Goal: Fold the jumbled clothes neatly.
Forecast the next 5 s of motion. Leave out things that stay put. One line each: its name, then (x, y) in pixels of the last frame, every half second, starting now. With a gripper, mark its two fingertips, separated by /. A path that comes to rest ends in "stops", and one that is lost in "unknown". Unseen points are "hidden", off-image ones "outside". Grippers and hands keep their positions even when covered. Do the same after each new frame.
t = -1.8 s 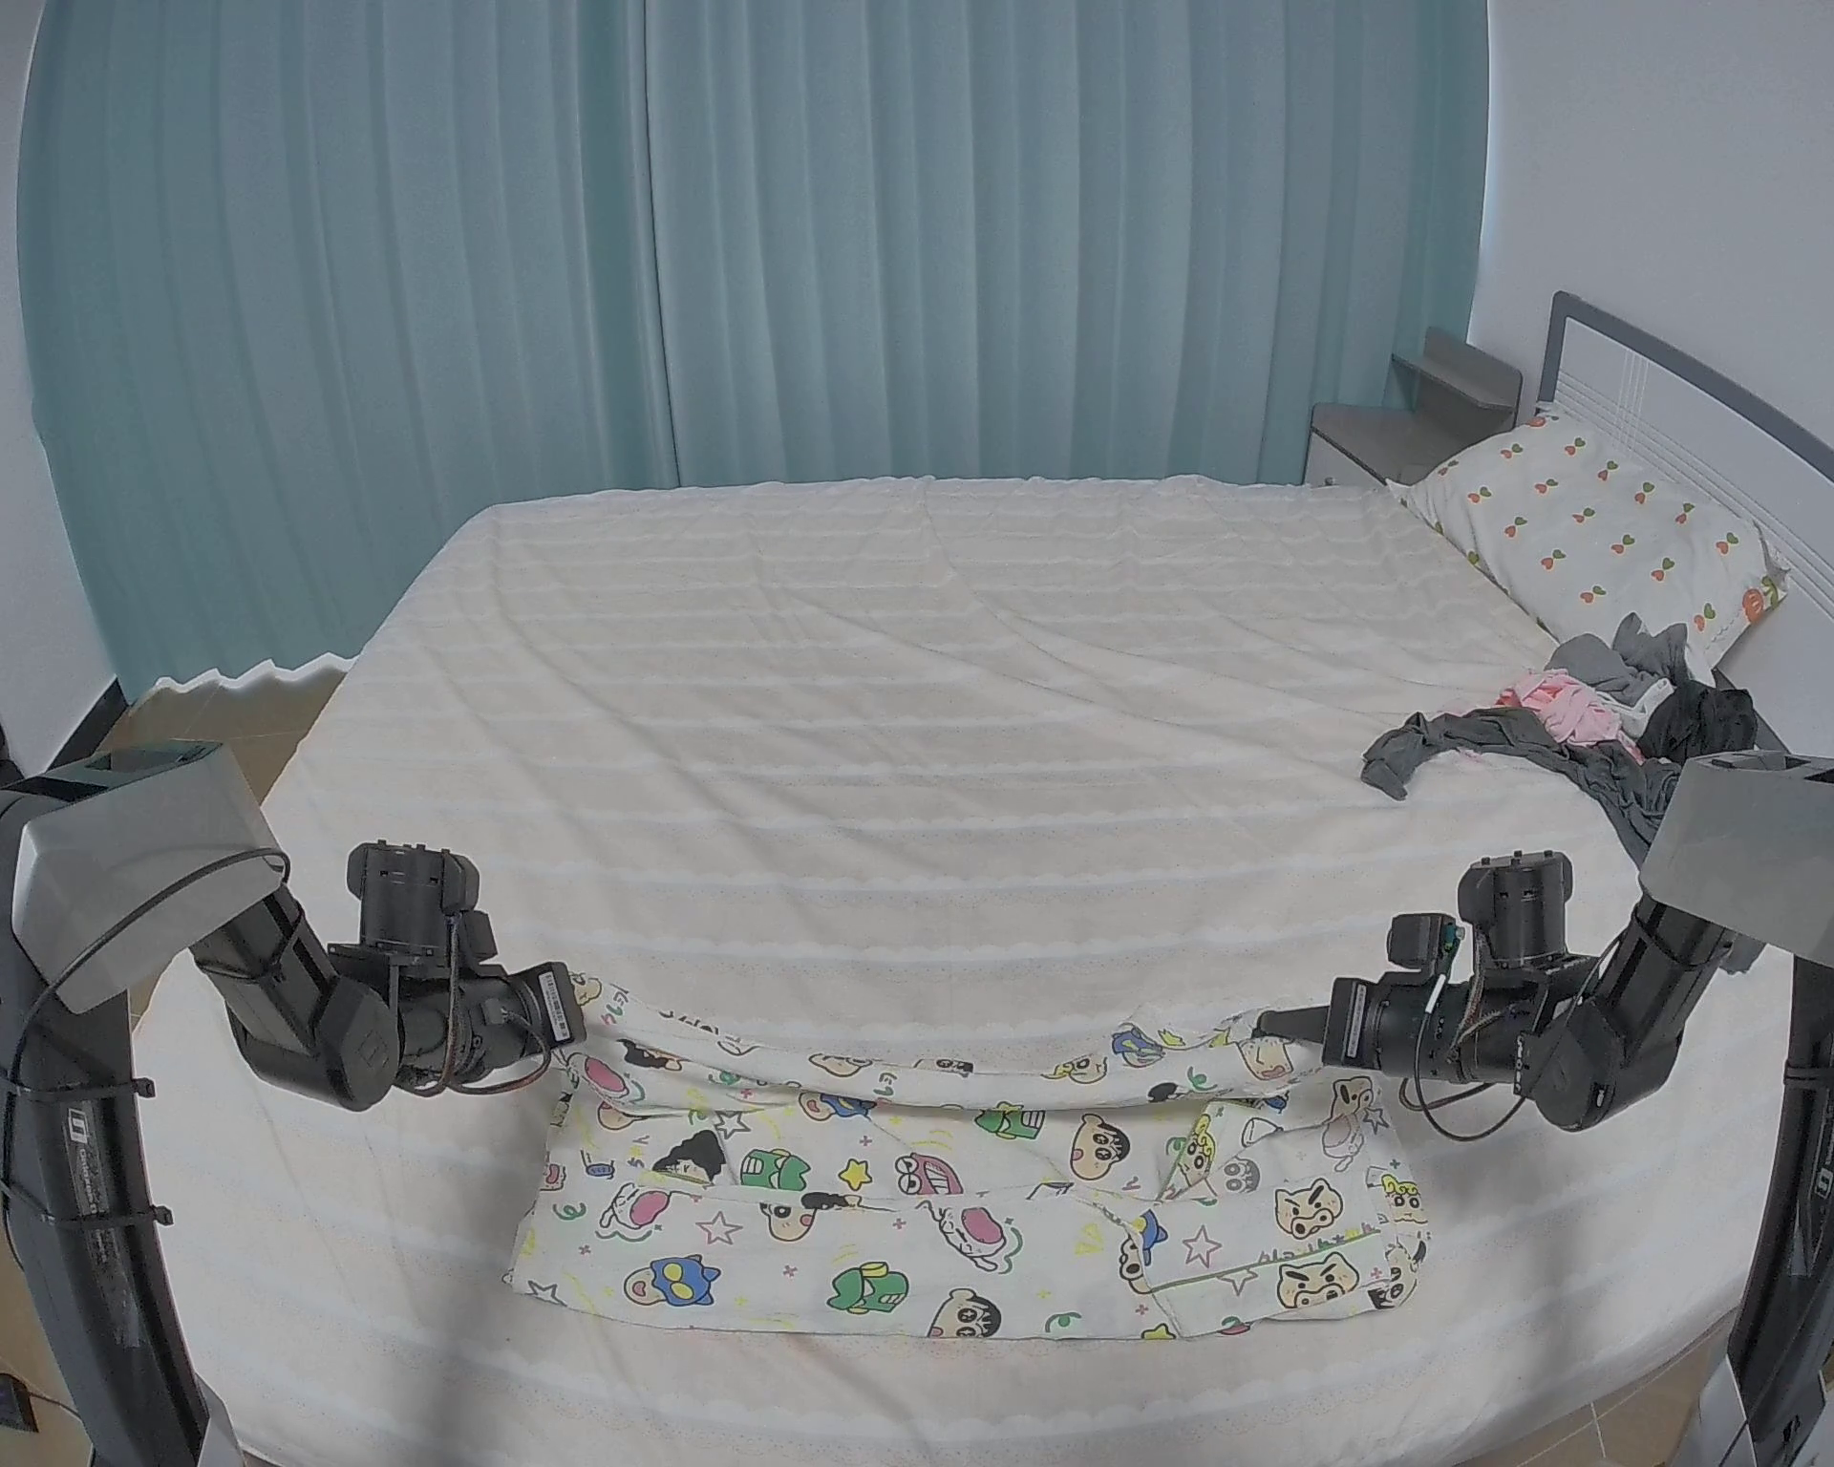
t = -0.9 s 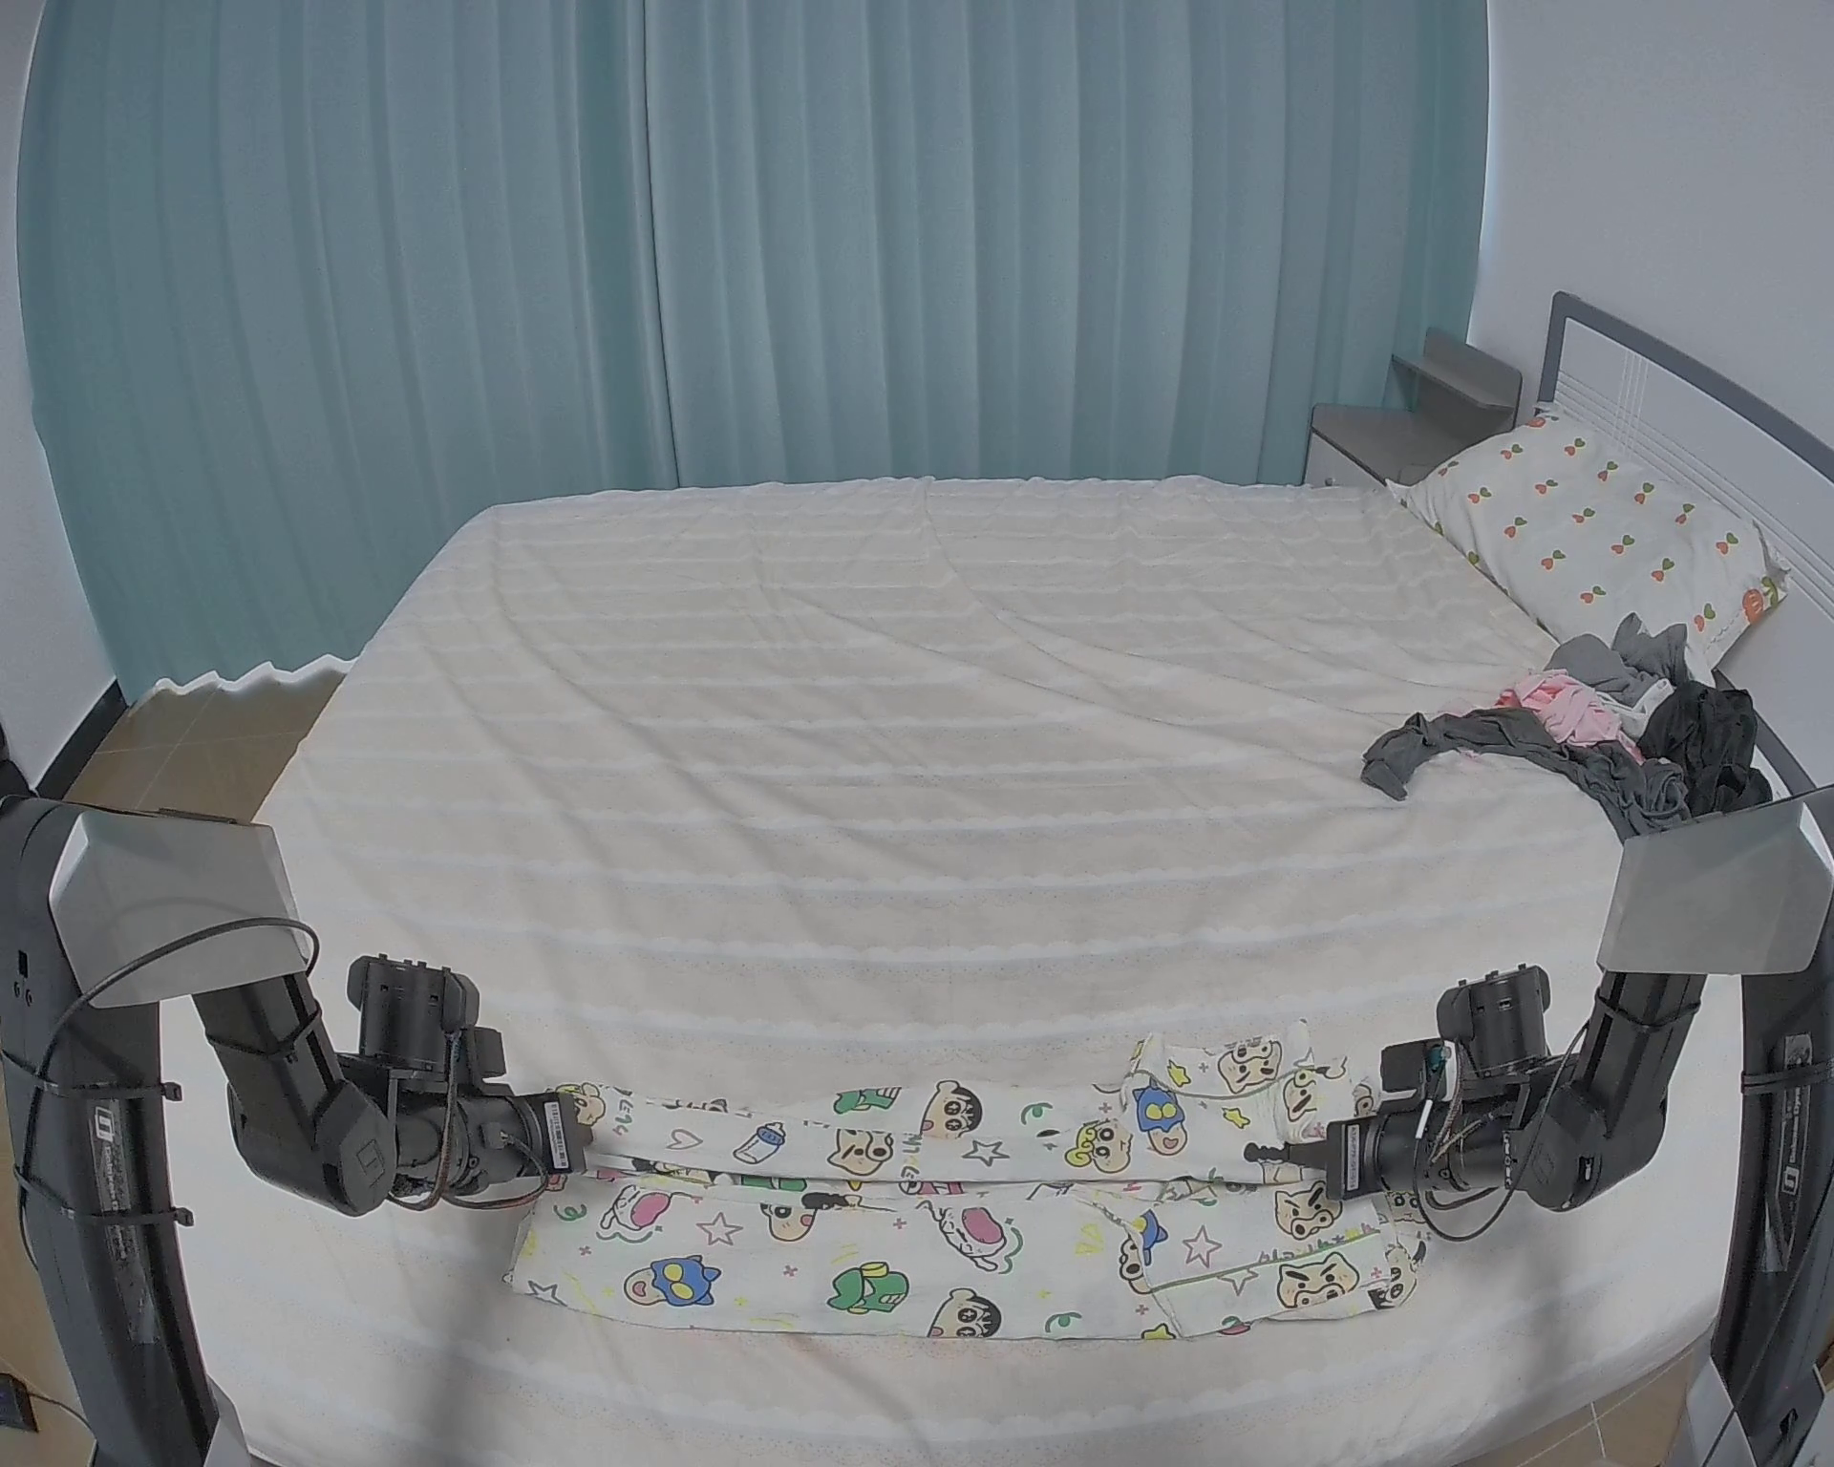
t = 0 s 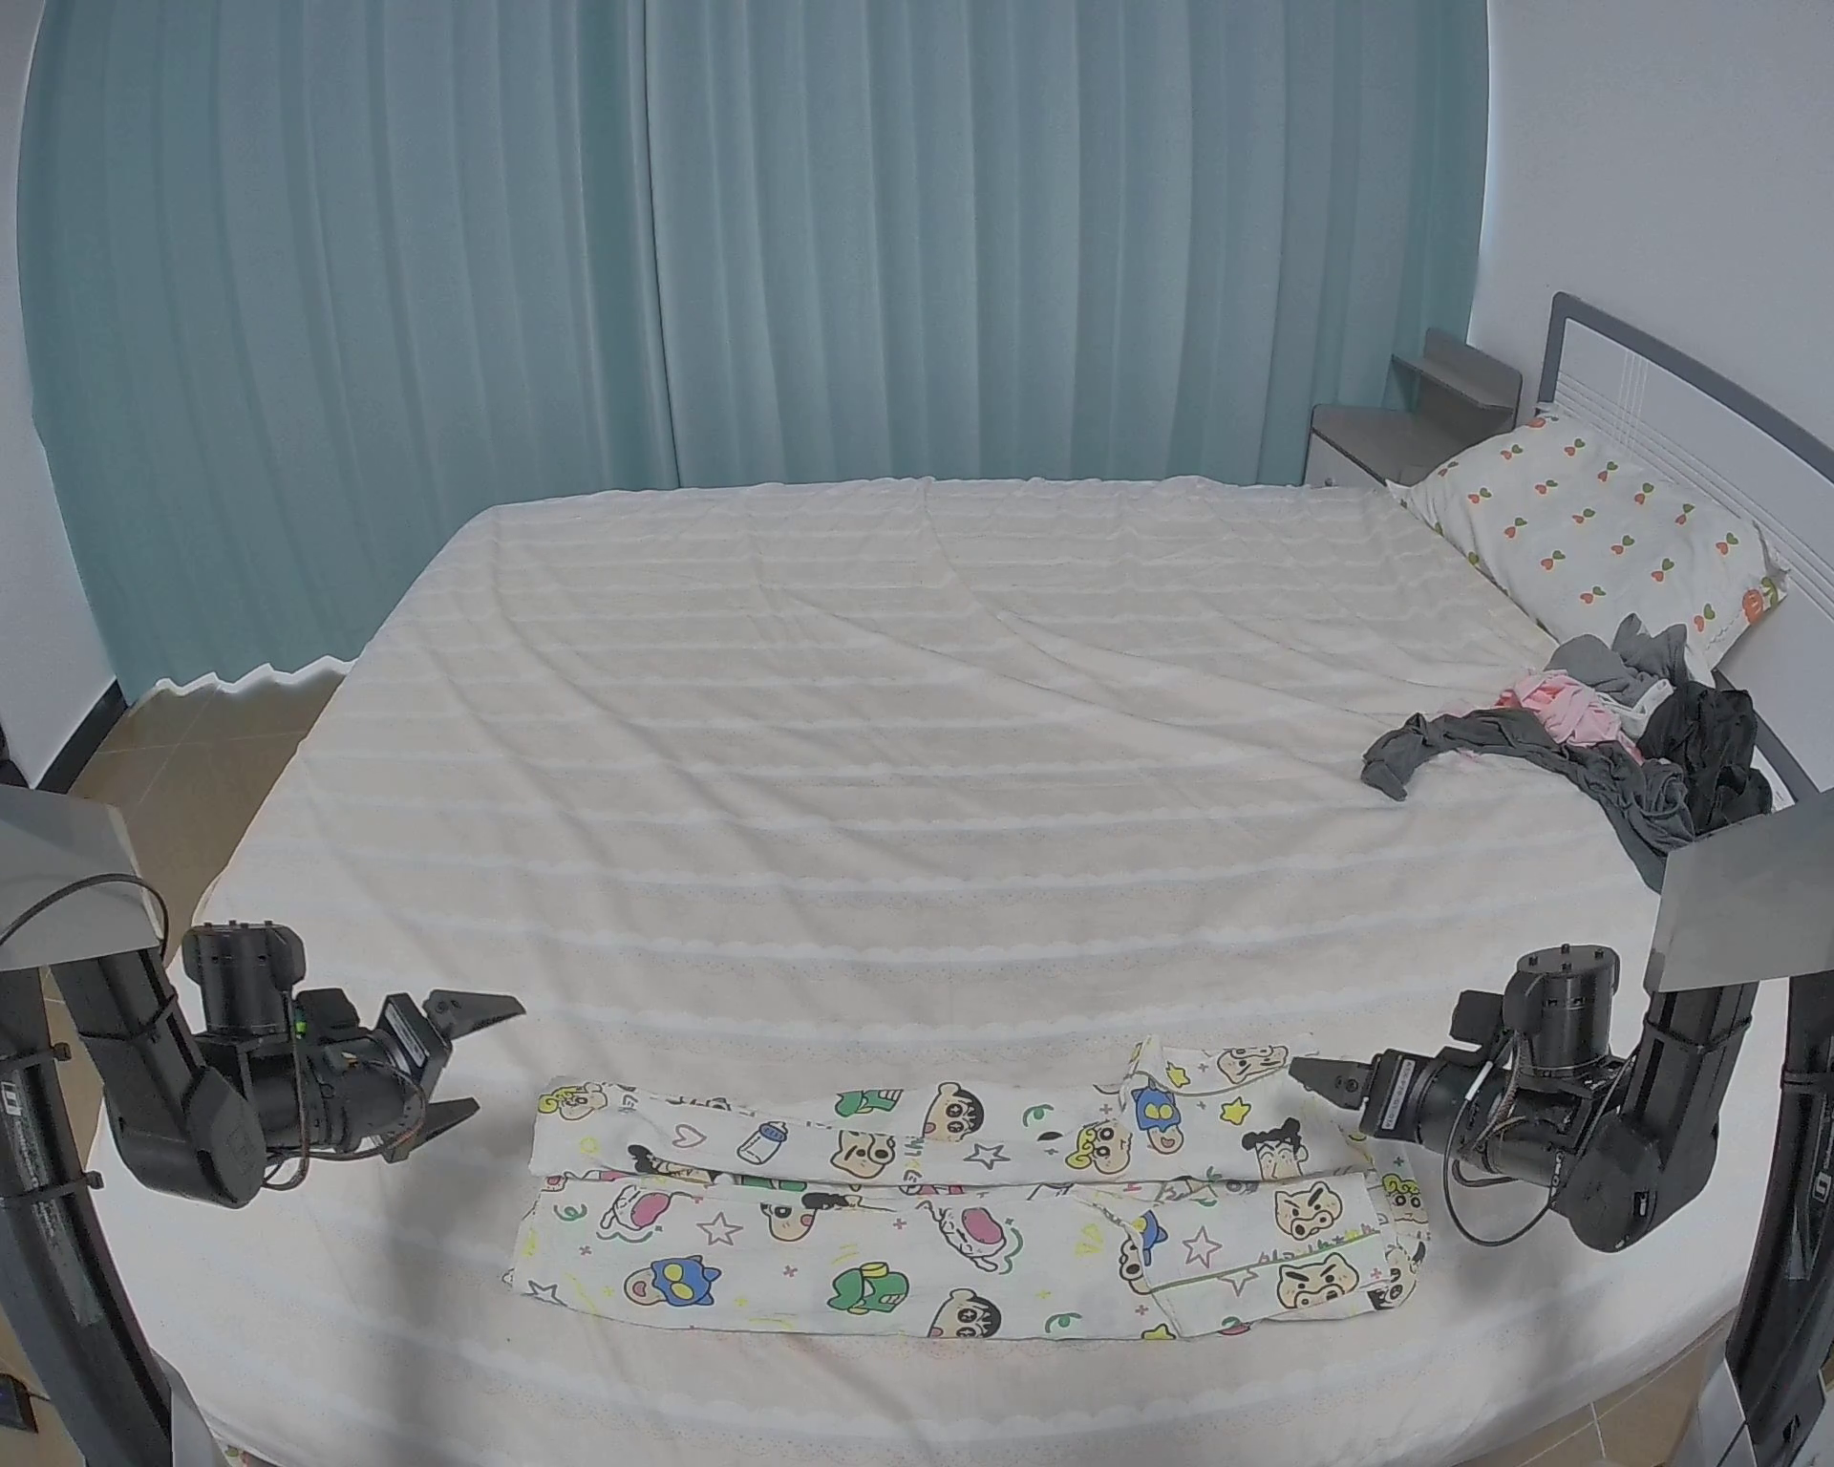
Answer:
white cartoon-print shirt: (974, 1198) (974, 1198) (974, 1198) (974, 1198) (974, 1198) (974, 1198) (965, 1188) (949, 1170) (946, 1164) (957, 1184) (967, 1194)
robot's left gripper: (468, 1096)/(506, 1001) (443, 1072)/(476, 978) (449, 1092)/(489, 1007) (466, 1077)/(526, 1003) (523, 1114)/(610, 1075) (580, 1103)/(584, 1102) (571, 1032)/(575, 1030) (576, 946)/(580, 944) (584, 922)/(588, 921) (572, 1009)/(576, 1008) (556, 1097)/(560, 1097)
robot's right gripper: (1288, 1059)/(1378, 1079) (1172, 1048)/(1255, 1089) (1229, 1077)/(1316, 1120) (1264, 1048)/(1339, 1111) (1257, 1051)/(1334, 1111) (1255, 1057)/(1333, 1115) (1249, 1071)/(1330, 1125) (1239, 1085)/(1322, 1135) (1237, 1092)/(1321, 1141) stops

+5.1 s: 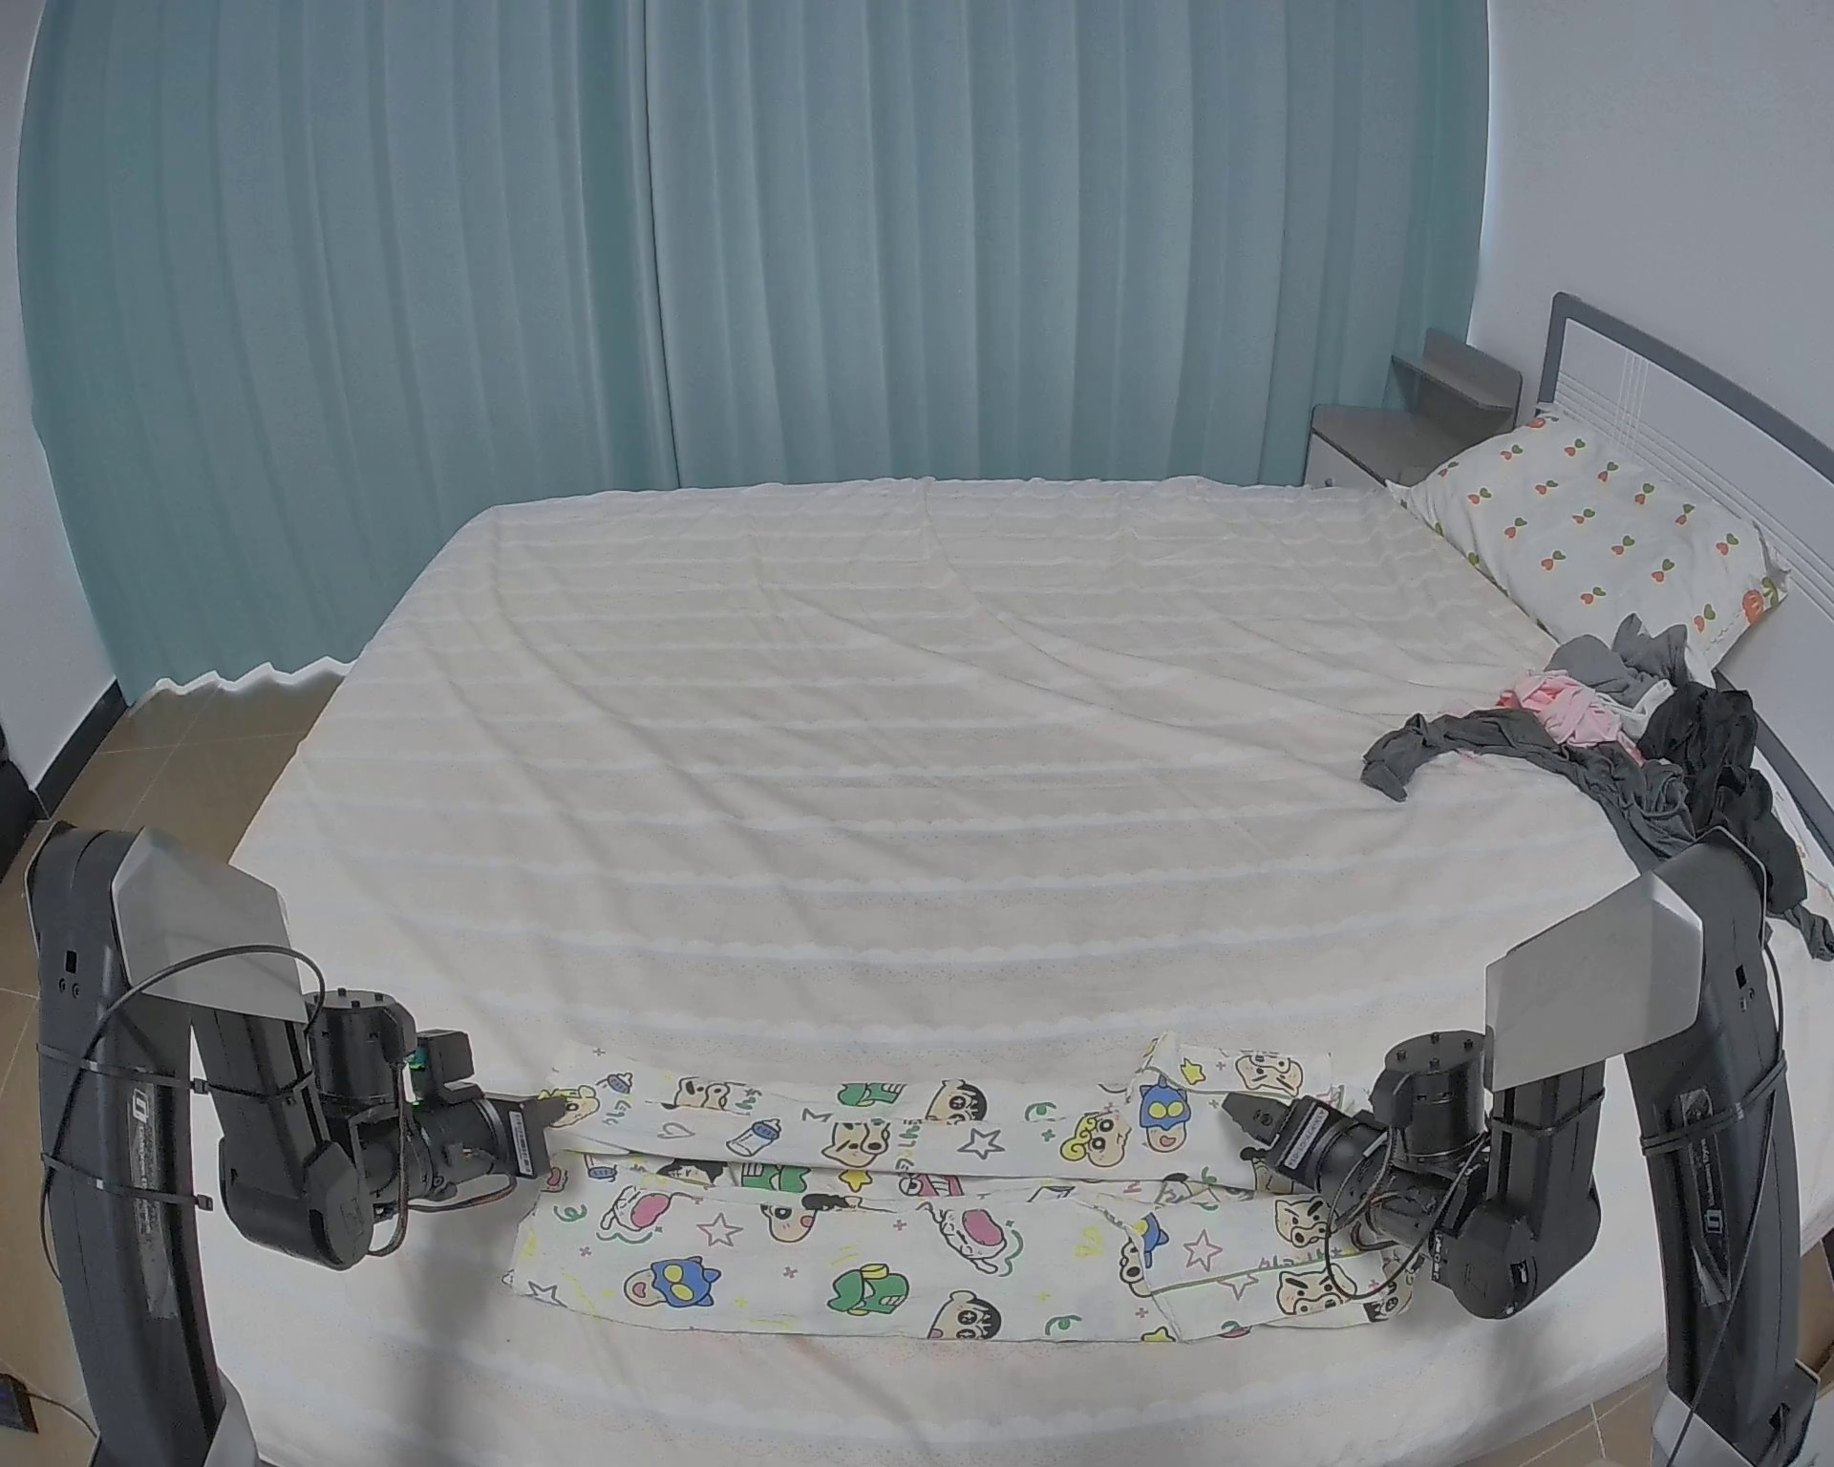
robot's left gripper: (551, 1106)/(555, 1107) (556, 1141)/(576, 1144) (468, 1136)/(569, 1139) (444, 1132)/(538, 1117) (475, 1122)/(573, 1113) (511, 1163)/(621, 1180) (544, 1184)/(663, 1202) (512, 1168)/(629, 1162) (528, 1151)/(648, 1150) (561, 1161)/(666, 1164) (605, 1164)/(612, 1164)
robot's right gripper: (1233, 1102)/(1319, 1149) (1234, 1104)/(1319, 1150) (1238, 1102)/(1323, 1148) (1260, 1100)/(1346, 1151) (1267, 1094)/(1349, 1152) (1275, 1070)/(1356, 1129) stops

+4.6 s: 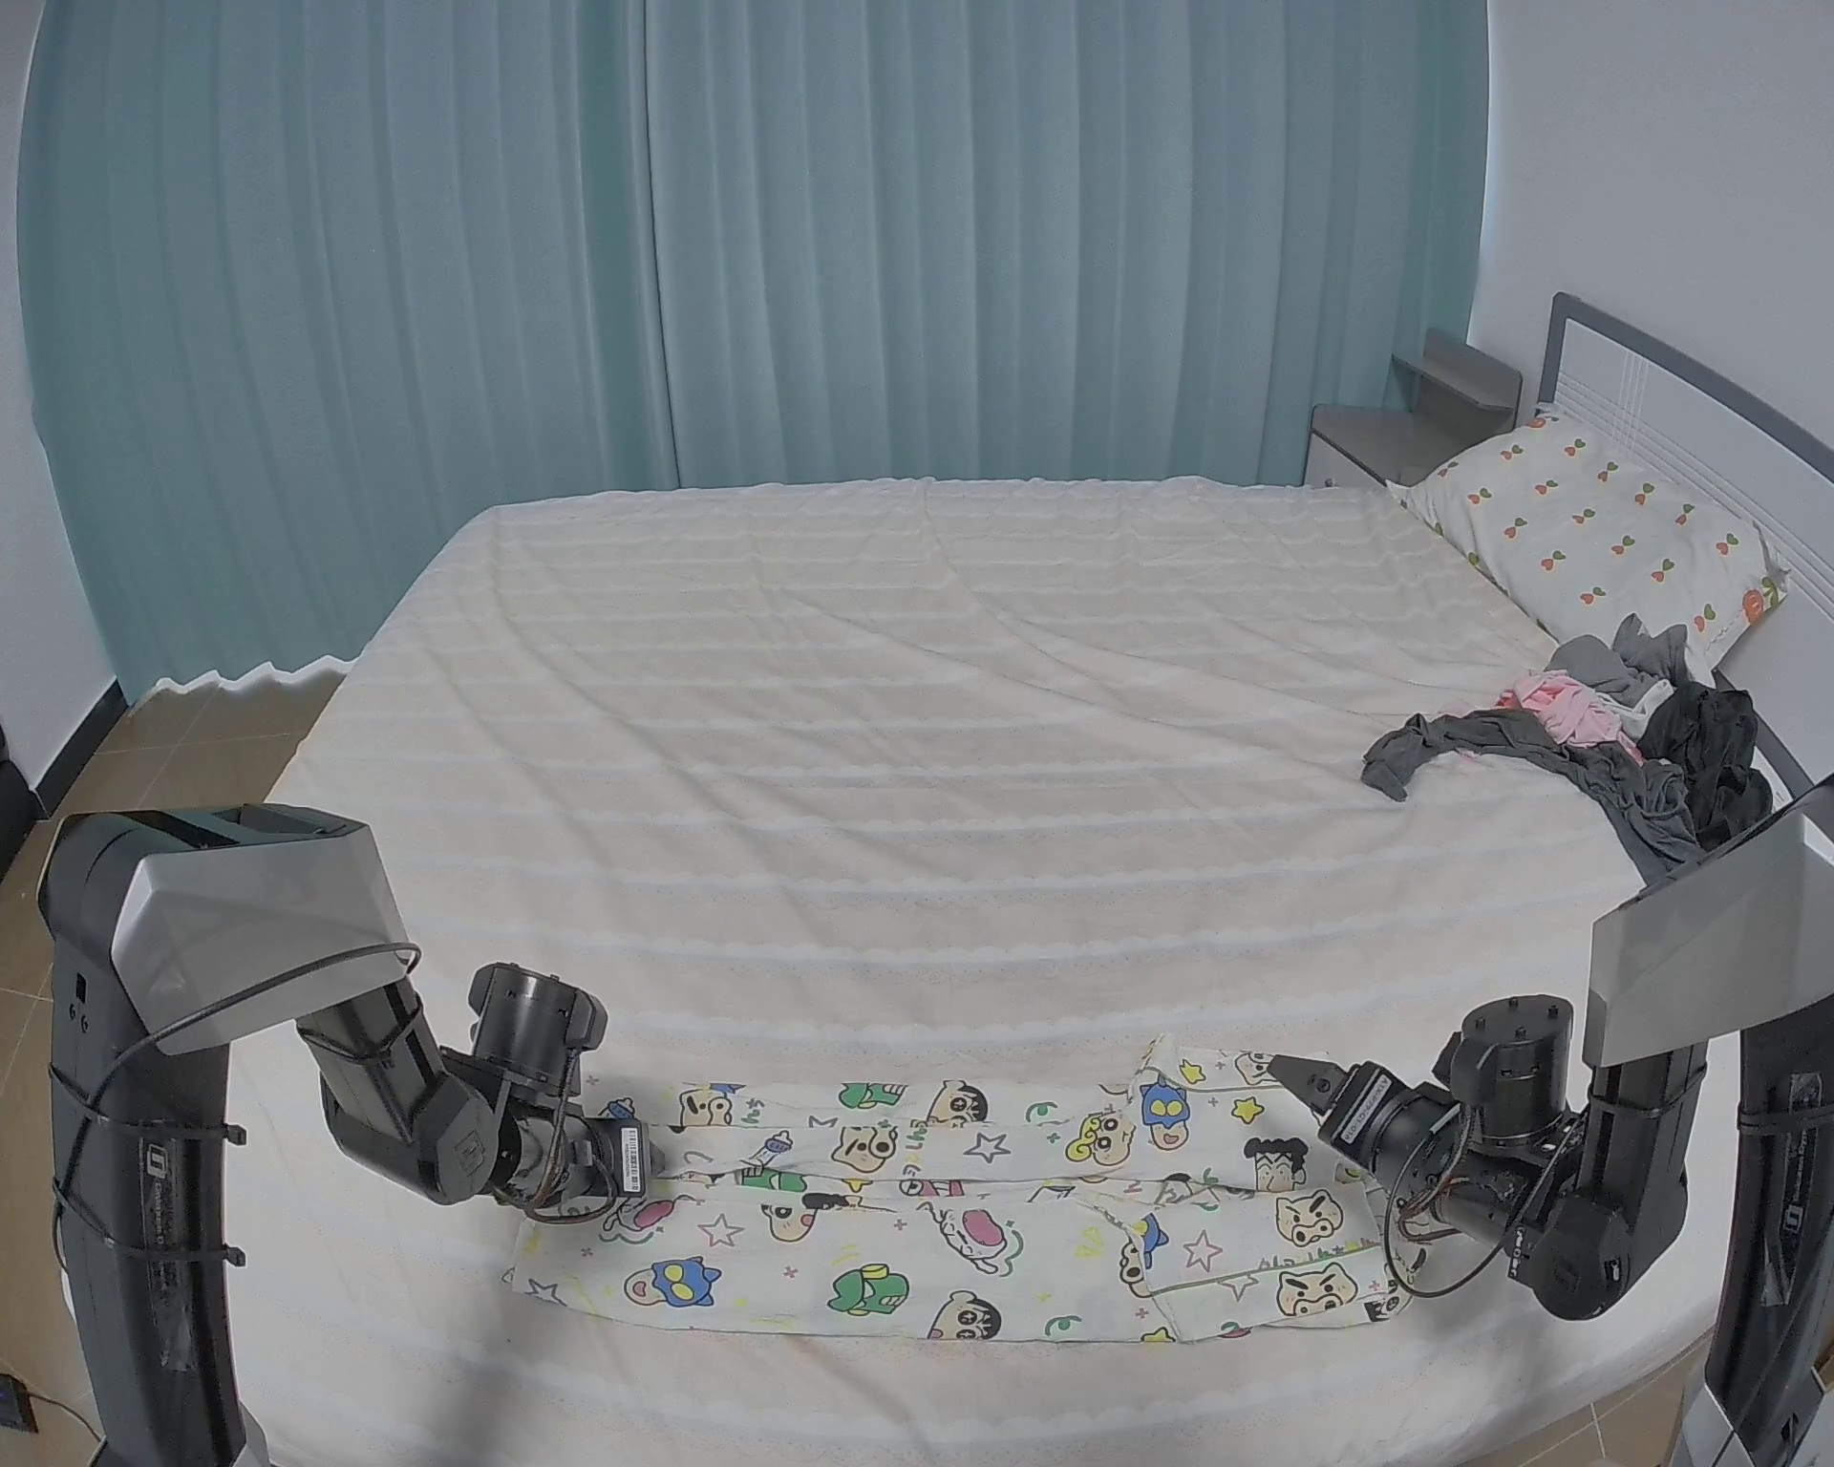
white cartoon-print shirt: (969, 1198) (936, 1195) (904, 1193) (848, 1187) (775, 1180) (702, 1172) (710, 1164) (754, 1167) (775, 1175) (779, 1167) (783, 1149)
robot's left gripper: (578, 1162)/(648, 1164) (600, 1156)/(606, 1157) (517, 1124)/(524, 1124) (380, 1095)/(386, 1095) (220, 1024)/(225, 1023) (290, 990)/(296, 988) (594, 1016)/(602, 1014) (782, 1047)/(790, 1044) (762, 1100)/(903, 1046) (661, 1139)/(785, 1066) (619, 1178)/(716, 1086)
robot's right gripper: (1278, 1063)/(1359, 1124) (1281, 1064)/(1361, 1125) (1284, 1060)/(1364, 1122) (1284, 1060)/(1363, 1122) (1283, 1062)/(1363, 1123) (1282, 1064)/(1362, 1125) (1280, 1069)/(1360, 1130) (1279, 1074)/(1360, 1133) (1278, 1079)/(1359, 1138) (1264, 1091)/(1346, 1148) (1239, 1112)/(1325, 1165)

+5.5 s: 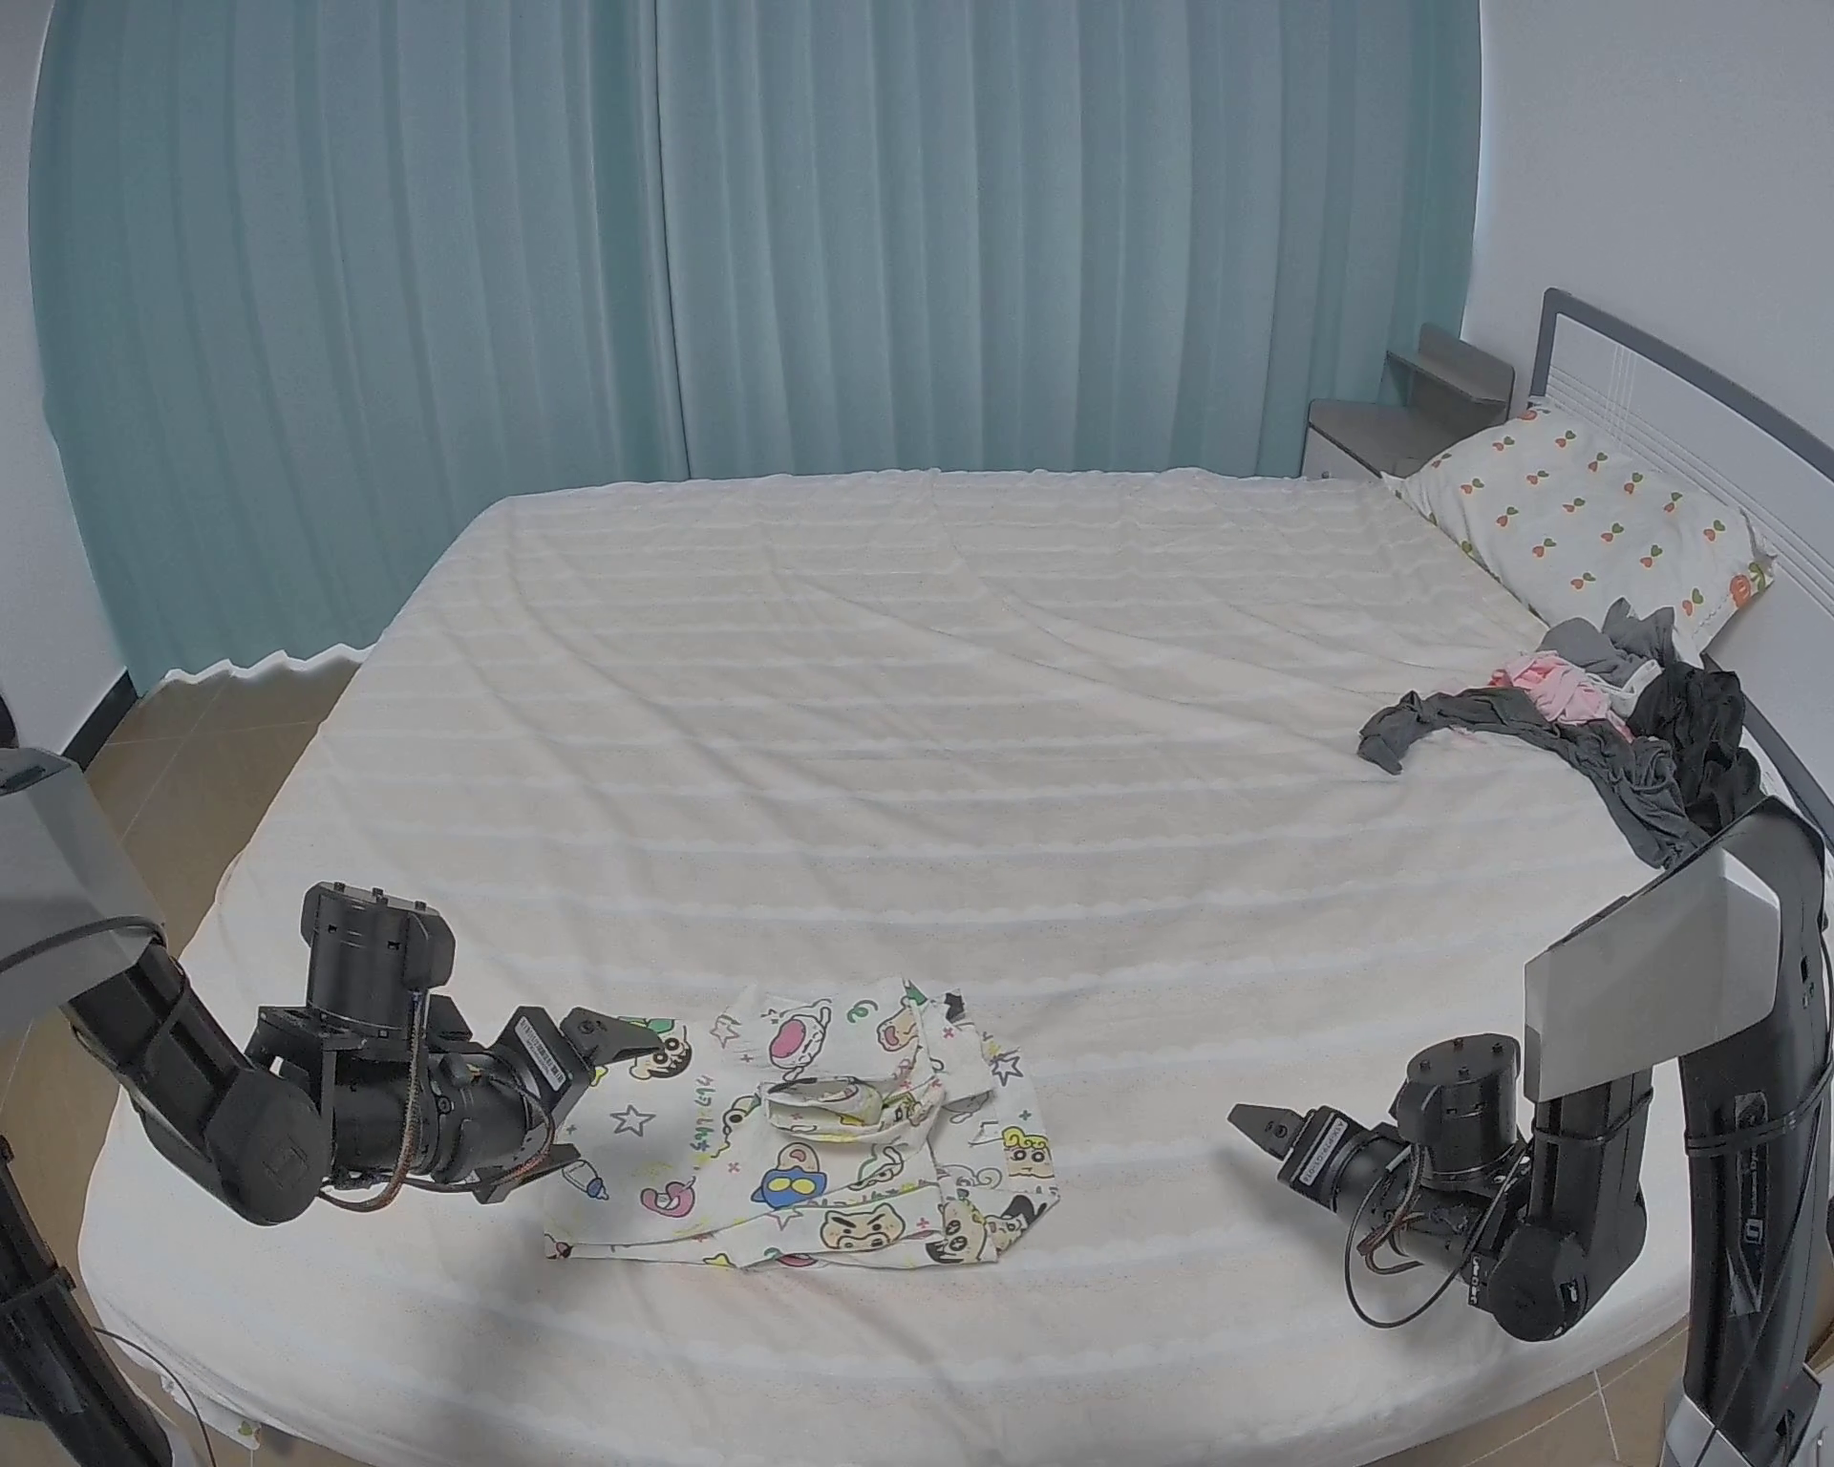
white cartoon-print shirt: (799, 1135) (872, 1142) (945, 1150) (989, 1155) stops
robot's right gripper: (1238, 1110)/(1325, 1163) (1151, 1070)/(1253, 1105) (1016, 1118)/(1145, 1106) (909, 1132)/(1048, 1108) (895, 1154)/(1033, 1129) (905, 1177)/(1044, 1152) (892, 1154)/(1030, 1133) (899, 1133)/(1035, 1117) (926, 1118)/(1062, 1105) (1013, 1135)/(1019, 1135) (1114, 1173)/(1120, 1172)

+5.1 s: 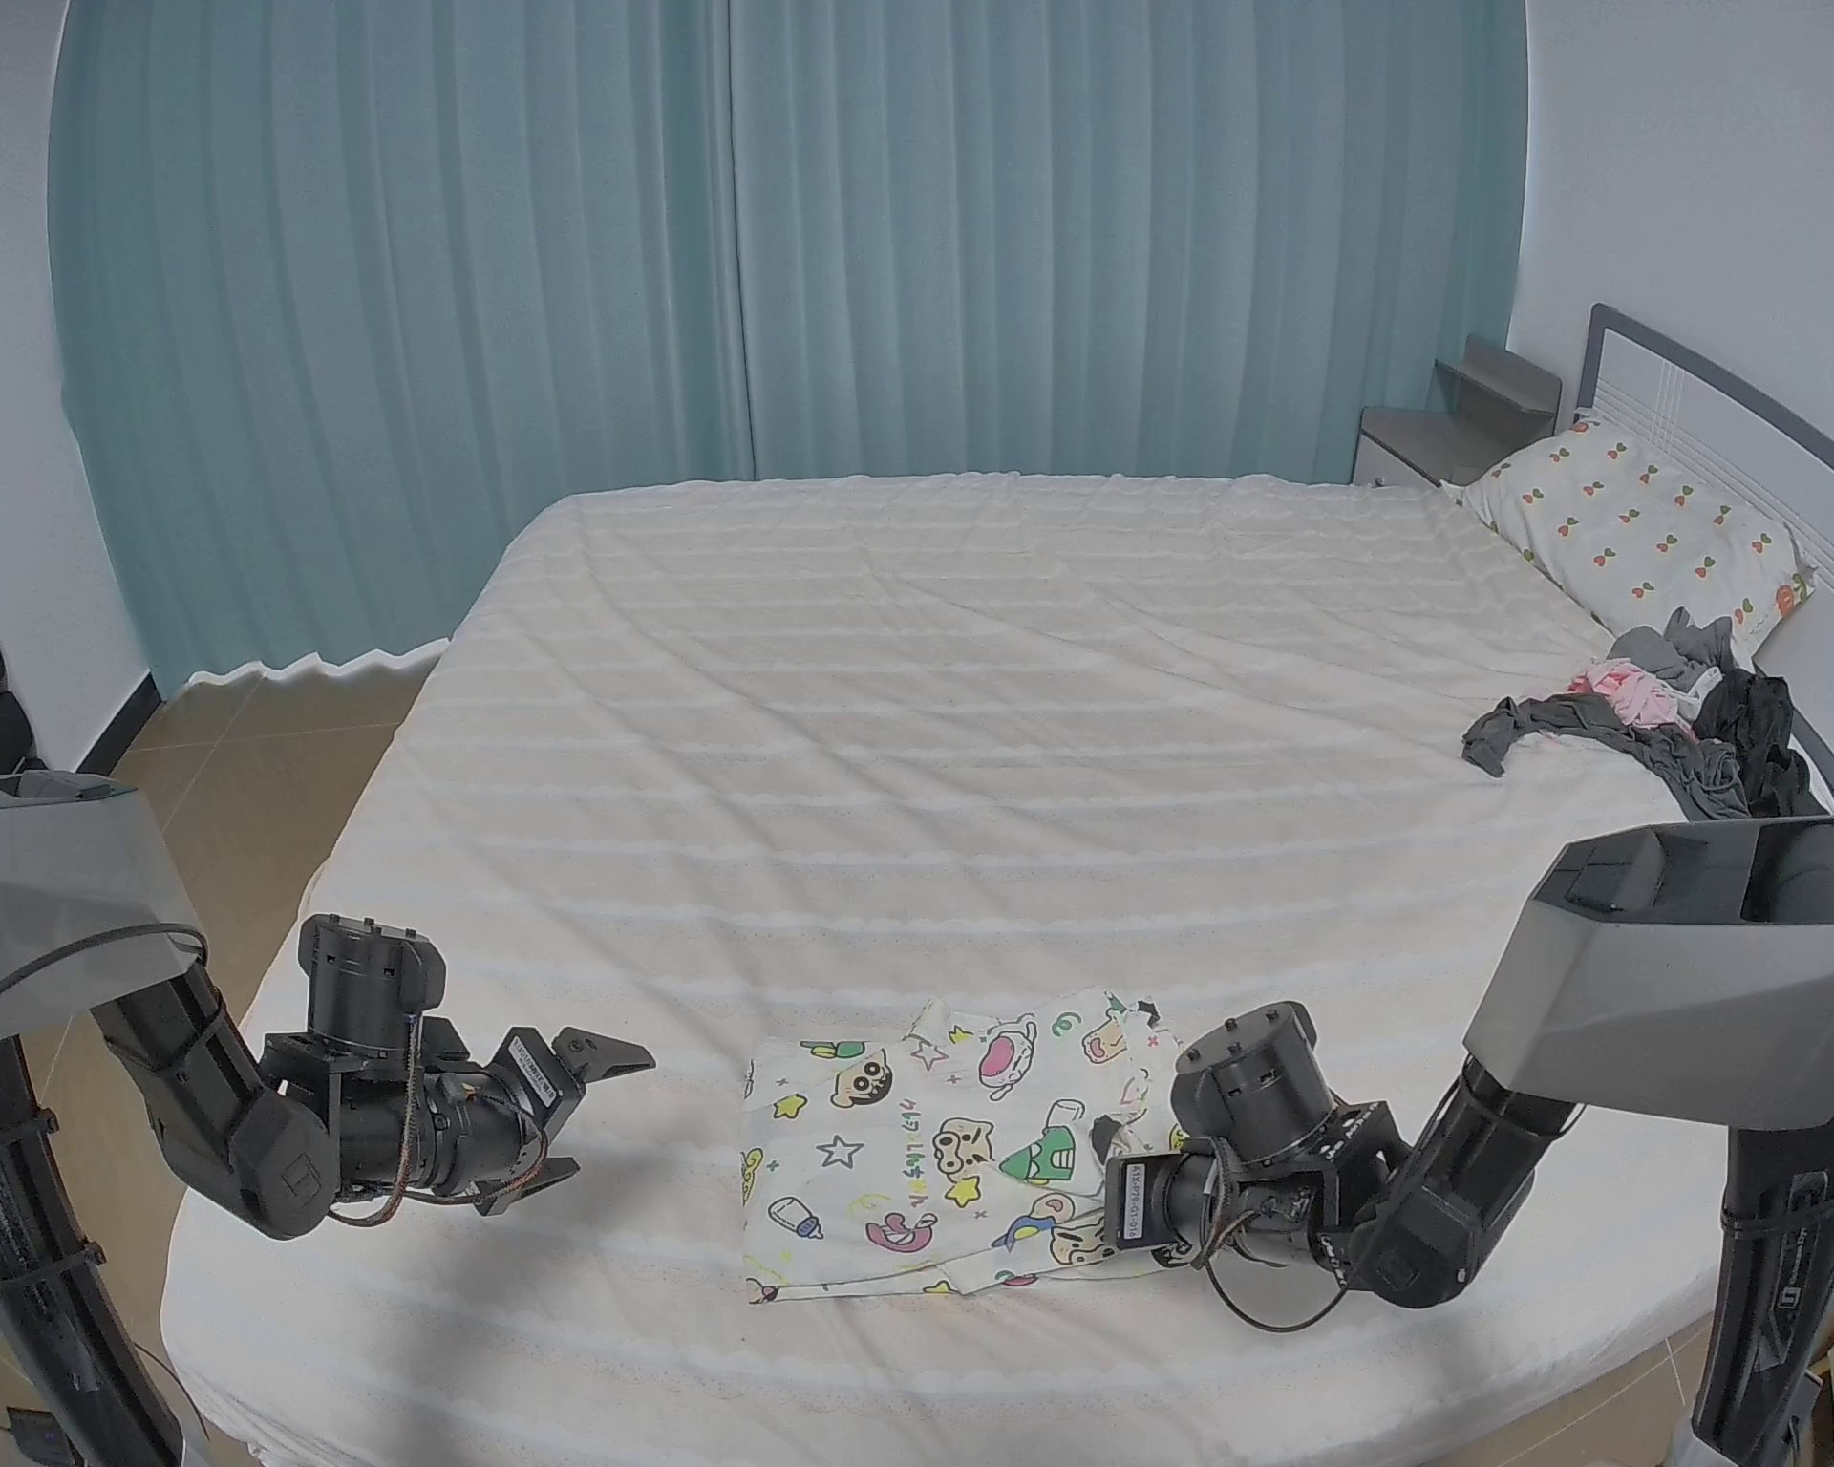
robot's right gripper: (1125, 1179)/(1131, 1179) (1183, 1224)/(1188, 1223) (1212, 1227)/(1217, 1226) (1230, 1243)/(1236, 1242) (1247, 1258)/(1260, 1255) (1193, 1132)/(1315, 1129) (1089, 982)/(1198, 996) (1051, 1016)/(1155, 1027) (1110, 1025)/(1117, 1025) (1156, 1010)/(1161, 1011) (1186, 1010)/(1191, 1011)

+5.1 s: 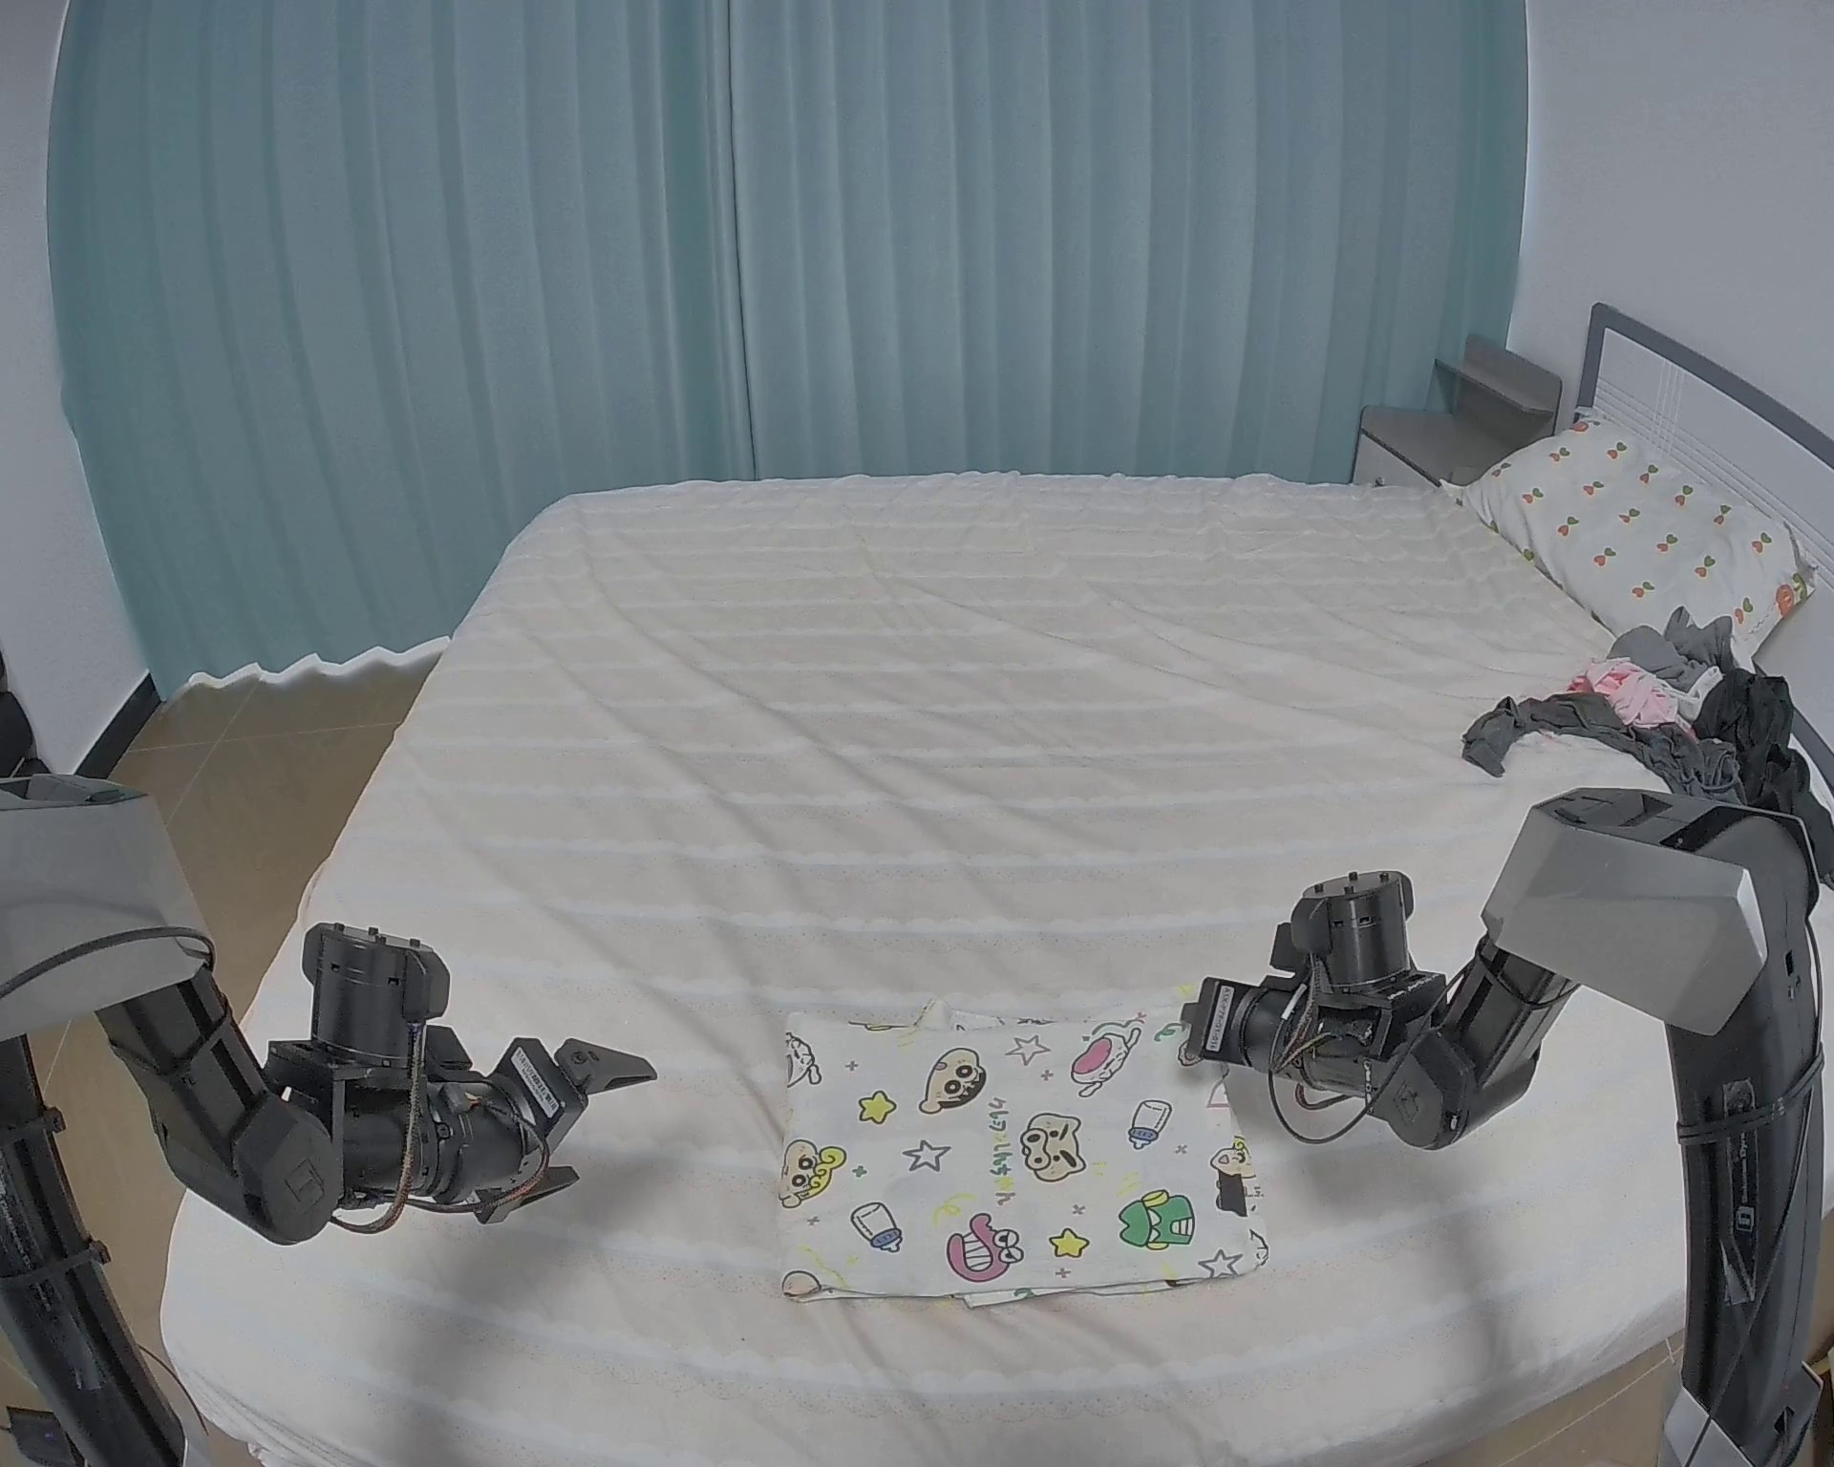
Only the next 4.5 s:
robot's left gripper: (574, 1174)/(649, 1078) (575, 1175)/(649, 1078) (575, 1174)/(649, 1077) (584, 1155)/(661, 1066) (667, 1142)/(773, 1102) (749, 1152)/(867, 1132) (794, 1156)/(914, 1138) (858, 1157)/(867, 1156) (858, 1141)/(867, 1139) (869, 1144)/(878, 1142)
robot's right gripper: (1191, 1007)/(1196, 1007) (1198, 1001)/(1203, 1002) (1203, 998)/(1207, 999) (1163, 1017)/(1260, 1038) (1160, 1092)/(1261, 1102) (1134, 1136)/(1234, 1139) (1103, 1144)/(1198, 1152) (1139, 1135)/(1145, 1136) (1133, 1113)/(1139, 1114) (1139, 1111)/(1145, 1112)

